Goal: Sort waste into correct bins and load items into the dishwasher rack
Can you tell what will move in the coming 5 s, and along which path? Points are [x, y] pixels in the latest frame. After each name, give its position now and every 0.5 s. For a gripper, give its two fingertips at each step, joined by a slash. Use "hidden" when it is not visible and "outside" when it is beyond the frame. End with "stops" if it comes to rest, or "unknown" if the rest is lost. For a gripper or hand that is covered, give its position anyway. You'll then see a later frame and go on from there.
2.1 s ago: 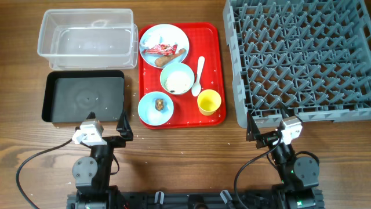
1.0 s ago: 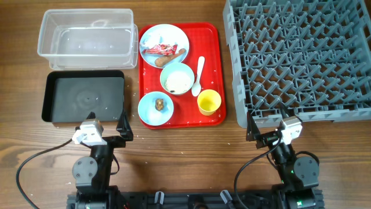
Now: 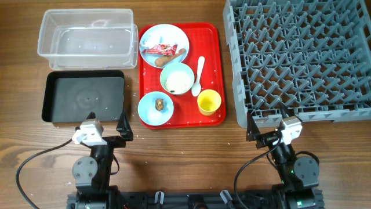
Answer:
crumpled white napkin: [151, 40] [151, 40] [151, 40] [151, 40] [151, 40] hidden hidden hidden [101, 45] hidden [103, 45]
robot's left gripper: [94, 112]/[124, 110] [94, 112]/[124, 110] [96, 103]/[125, 101] [113, 40]/[144, 38] [150, 27]/[175, 31] [153, 37]/[176, 42] [168, 50]/[168, 50] [155, 11]/[155, 11] [99, 20]/[113, 18] [131, 27]/[157, 27] [163, 46]/[186, 48]
robot's right gripper: [249, 112]/[279, 104] [249, 111]/[279, 103] [255, 93]/[289, 82] [241, 66]/[273, 52] [236, 75]/[266, 63] [234, 79]/[263, 67] stops

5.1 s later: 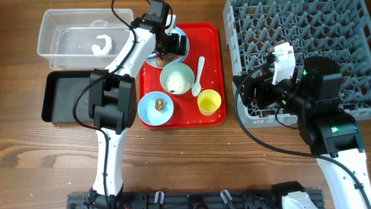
crumpled white napkin: [103, 45] [103, 45] [103, 45] [103, 45] [103, 45] [105, 45] [109, 45] [112, 45] stops
red wrapper: hidden hidden hidden [93, 42] [86, 45] [83, 46] stops
carrot: [170, 59] [169, 59] [169, 59] [169, 59] [169, 59] [168, 57] [165, 54] [162, 46] [132, 60] [97, 93] [94, 99]
robot's left gripper: [163, 48]/[186, 50] [175, 51]/[175, 51] [148, 19]/[149, 19] [87, 31]/[114, 24] [133, 30]/[158, 35] [158, 46]/[177, 58] [162, 52]/[171, 58] [164, 49]/[166, 50] [106, 46]/[109, 44] [90, 99]/[91, 97] [88, 96]/[101, 76]
robot's right gripper: [234, 78]/[262, 67] [234, 78]/[262, 67] [233, 77]/[261, 67] [233, 76]/[261, 65] [233, 76]/[261, 65] [233, 77]/[261, 67] [233, 79]/[261, 69] [233, 78]/[261, 68] [233, 75]/[261, 68] [233, 84]/[260, 78] [233, 85]/[260, 79]

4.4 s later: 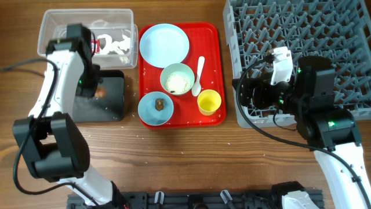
carrot: [97, 92] [94, 98] [91, 103] stops
blue bowl: [155, 109] [155, 109] [155, 109] [155, 109] [151, 107] [127, 94] [103, 81] [99, 73] [122, 71] [158, 104] [158, 107]
brown food scrap: [159, 105] [159, 105] [159, 105] hidden hidden hidden hidden [86, 90] [71, 84] stops
robot's left gripper: [90, 92]/[91, 90] [87, 109]/[98, 87] [157, 87]/[180, 85] [167, 110]/[183, 113] [172, 115]/[172, 115] [115, 79]/[115, 79] [89, 68]/[89, 68] [79, 64]/[79, 64] [124, 62]/[124, 62] [175, 105]/[175, 105] [166, 105]/[180, 109]
robot's right gripper: [233, 82]/[260, 76] [233, 85]/[260, 79] [233, 84]/[260, 78] [233, 85]/[260, 79] [233, 84]/[260, 78] [233, 83]/[260, 77] [233, 80]/[260, 73] [233, 79]/[260, 72] [232, 78]/[259, 71] [230, 79]/[256, 74] [225, 79]/[249, 72]

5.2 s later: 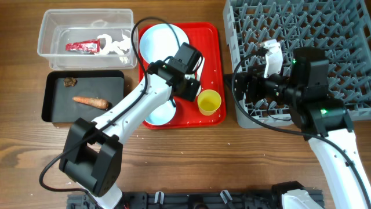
green bowl: [177, 78] [177, 78] hidden [137, 70] [110, 75] [83, 81] [75, 84] [81, 85] [132, 83] [170, 82] [168, 83]
robot's left gripper: [175, 83]/[193, 91] [182, 86]/[191, 93] [188, 85]/[188, 85] [154, 63]/[154, 63] [94, 77]/[94, 77] [70, 78]/[70, 78] [59, 79]/[59, 79] [60, 78]/[60, 78] [151, 60]/[151, 60] [181, 86]/[181, 86] [178, 71]/[191, 76]
robot's right gripper: [224, 77]/[248, 69] [225, 85]/[248, 78] stops

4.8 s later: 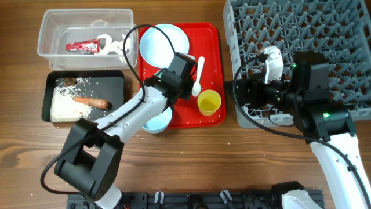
yellow cup: [209, 102] [210, 104] [212, 106] [199, 75] [192, 52] [200, 54] [204, 53] [206, 52] [206, 50] [209, 48] [224, 45]
robot's left gripper: [176, 80]/[187, 84] [188, 82]/[203, 88] [204, 101]/[204, 101] [184, 55]/[184, 55] [182, 52]/[182, 52] [192, 55]/[192, 55] [194, 50]/[194, 50] [196, 49]/[196, 49] [196, 48]/[196, 48] stops
robot's right gripper: [225, 84]/[249, 77] [228, 81]/[253, 74] [228, 82]/[254, 75] [218, 75]/[238, 62] [203, 66]/[208, 49] [203, 65]/[205, 52] [202, 66]/[206, 51] [202, 67]/[206, 52] [205, 64]/[209, 49] [206, 63]/[209, 51] [226, 51]/[230, 42]

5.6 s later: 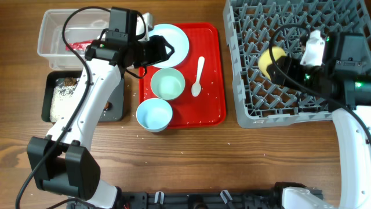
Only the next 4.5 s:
green bowl: [168, 84] [168, 84] [168, 84] [168, 84] [168, 84] [182, 74] [217, 49] [253, 24] [260, 22] [254, 30]
yellow cup: [272, 62] [274, 95] [272, 103] [272, 103] hidden [272, 103] stops
robot's left gripper: [162, 54]/[174, 50] [154, 55]/[166, 52] [154, 58]/[166, 54] [141, 58]/[151, 53] [111, 63]/[121, 53] [107, 69]/[126, 50] stops
robot's right gripper: [269, 69]/[287, 74] [268, 93]/[286, 99] [268, 80]/[297, 88] [198, 57]/[219, 57] [179, 85]/[190, 86] [189, 87]/[189, 87] [277, 2]/[277, 2] outside [269, 16]/[269, 16] [239, 33]/[255, 15]

